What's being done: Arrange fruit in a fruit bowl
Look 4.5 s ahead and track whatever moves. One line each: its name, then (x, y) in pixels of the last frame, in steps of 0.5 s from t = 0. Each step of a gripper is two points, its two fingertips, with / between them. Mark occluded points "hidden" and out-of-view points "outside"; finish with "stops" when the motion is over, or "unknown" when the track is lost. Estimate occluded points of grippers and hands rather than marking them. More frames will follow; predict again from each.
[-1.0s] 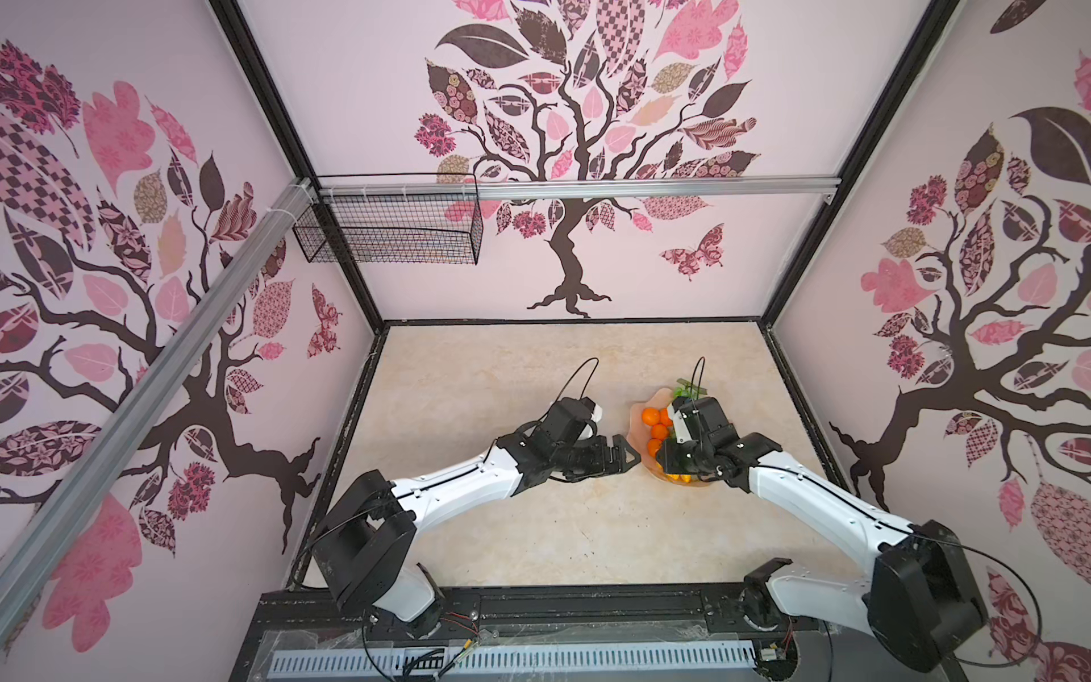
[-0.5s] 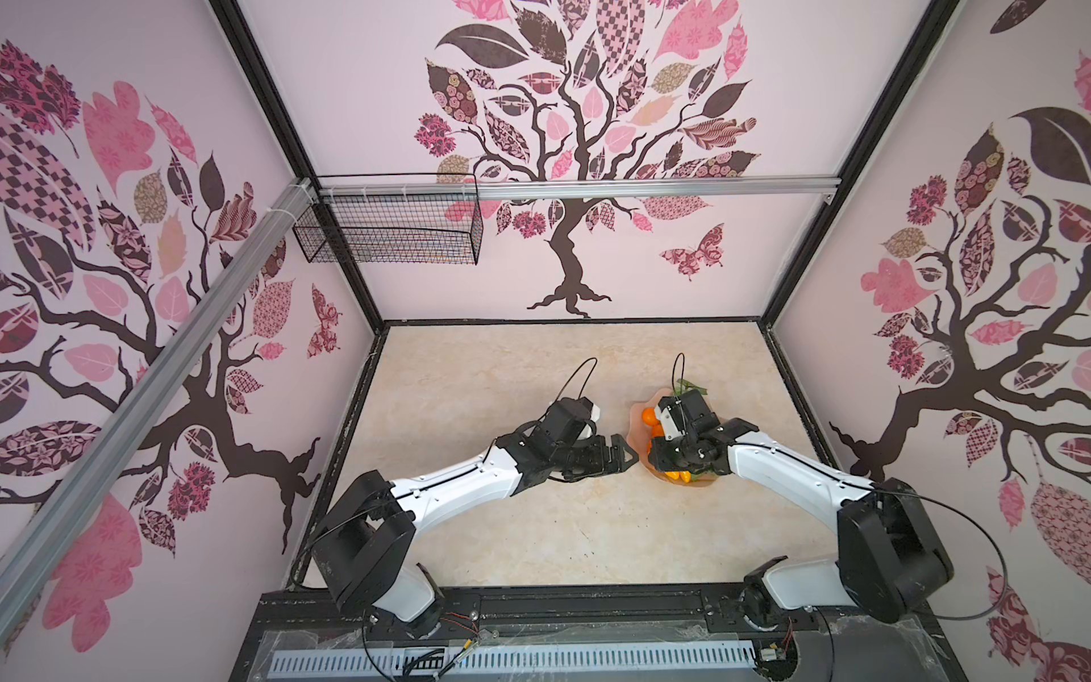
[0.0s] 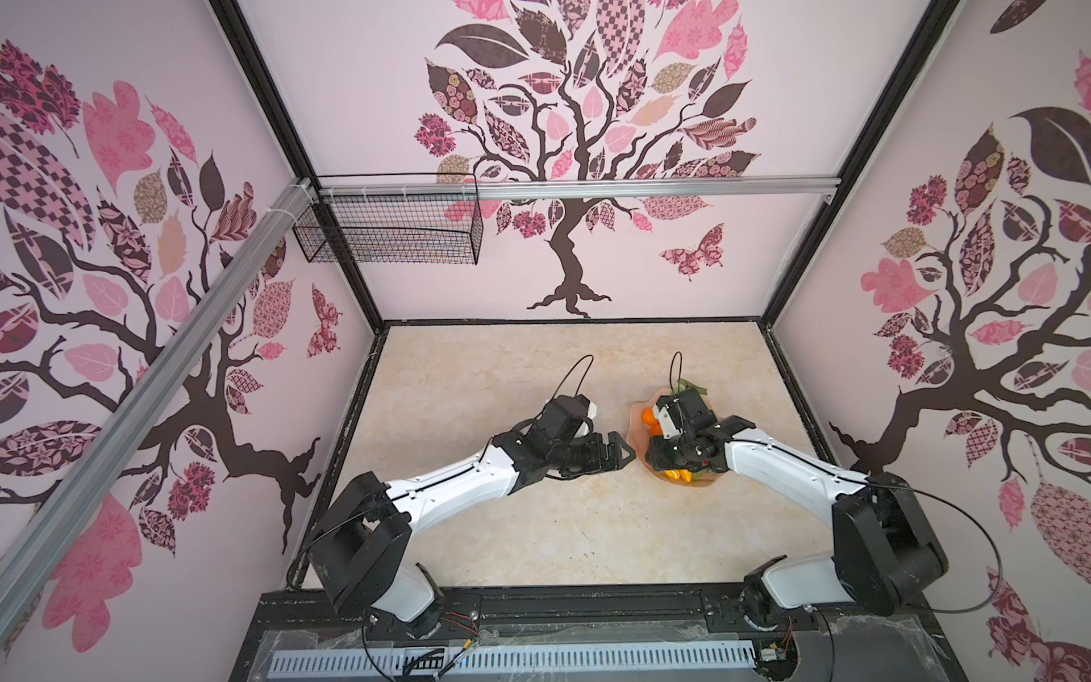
pink bowl filled with fruit: (680, 436) (684, 436) (684, 436) (679, 436) (650, 431) (603, 421) (590, 417) stops
robot's left gripper: (598, 464)/(634, 455) (618, 427)/(657, 427) (650, 430)/(691, 435) (654, 431)/(694, 437) (622, 421)/(662, 424) (560, 404)/(599, 400) (452, 391)/(497, 382) (387, 413)/(433, 397) (401, 422)/(443, 409) (408, 418)/(449, 409)
robot's right gripper: (646, 458)/(660, 458) (685, 409)/(701, 412) (762, 420)/(771, 431) (736, 436)/(744, 447) (699, 433)/(707, 442) (651, 435)/(661, 442) (653, 412)/(679, 423) (715, 385)/(756, 400) (713, 398)/(753, 409) (700, 412)/(738, 417)

